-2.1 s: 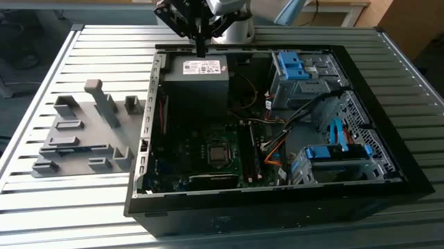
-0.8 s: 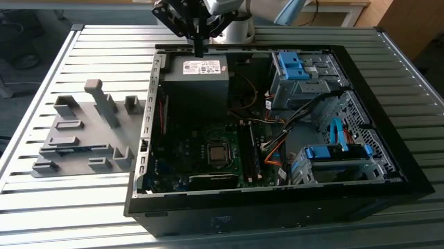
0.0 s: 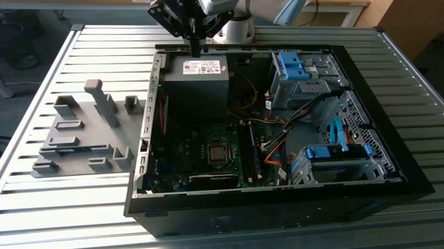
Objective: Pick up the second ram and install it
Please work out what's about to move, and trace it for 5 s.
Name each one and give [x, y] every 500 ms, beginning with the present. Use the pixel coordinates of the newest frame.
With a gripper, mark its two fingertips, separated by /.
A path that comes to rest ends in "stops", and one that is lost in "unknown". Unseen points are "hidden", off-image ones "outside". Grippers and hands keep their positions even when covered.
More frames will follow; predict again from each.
gripper: [196, 58]/[196, 58] [195, 58]/[194, 58] [193, 59]/[192, 59] [191, 59]/[191, 59] [189, 59]/[189, 59] [188, 59]/[187, 59] [186, 59]/[186, 59] [185, 59]/[185, 59] [184, 59]/[183, 59] stops

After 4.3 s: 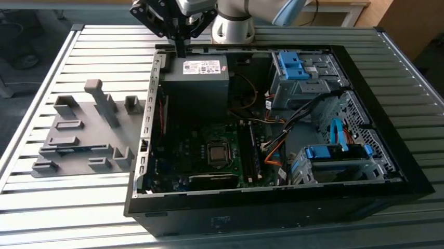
gripper: [183, 59]/[182, 59] [181, 59]/[181, 59] [180, 59]/[180, 59] [179, 59]/[179, 59] [177, 59]/[177, 59] [175, 59]/[175, 59] [173, 59]/[173, 59] [172, 59]/[172, 59] stops

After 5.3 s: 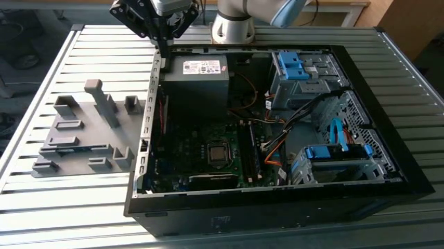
gripper: [167, 60]/[167, 60] [166, 60]/[166, 60] [165, 60]/[164, 60] [163, 60]/[163, 60] [161, 60]/[161, 60] [160, 60]/[160, 60] [159, 60]/[158, 60] [157, 60]/[157, 60] [156, 60]/[155, 60] stops

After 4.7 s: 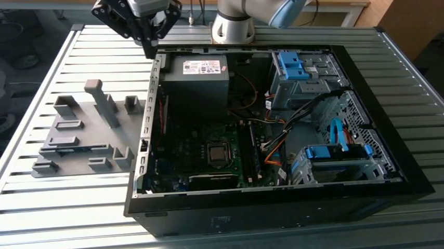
gripper: [153, 60]/[153, 60] [151, 60]/[151, 60] [149, 61]/[149, 61] [147, 61]/[147, 61] [145, 61]/[145, 61] [144, 61]/[143, 61] [142, 61]/[142, 61] [140, 61]/[140, 61] [138, 61]/[138, 61] stops

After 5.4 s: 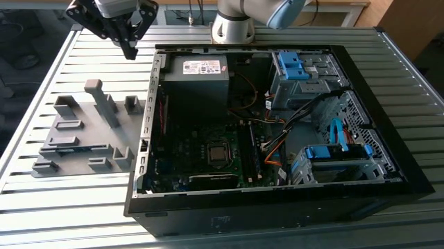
gripper: [134, 61]/[134, 61] [132, 61]/[132, 61] [131, 62]/[130, 62] [129, 62]/[129, 62] [127, 62]/[127, 62] [126, 62]/[125, 62] [124, 62]/[124, 62] [123, 62]/[122, 62] [121, 62]/[121, 62] [120, 62]/[119, 62] [118, 62]/[117, 62]

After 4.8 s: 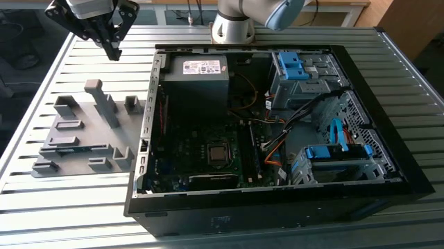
gripper: [118, 62]/[118, 62] [117, 62]/[116, 62] [115, 63]/[115, 63] [113, 63]/[112, 63] [109, 63]/[109, 63] [105, 63]/[104, 63] [101, 64]/[100, 63] [98, 65]/[98, 65] [93, 66]/[93, 66] [89, 69]/[89, 69] [86, 72]/[85, 72]

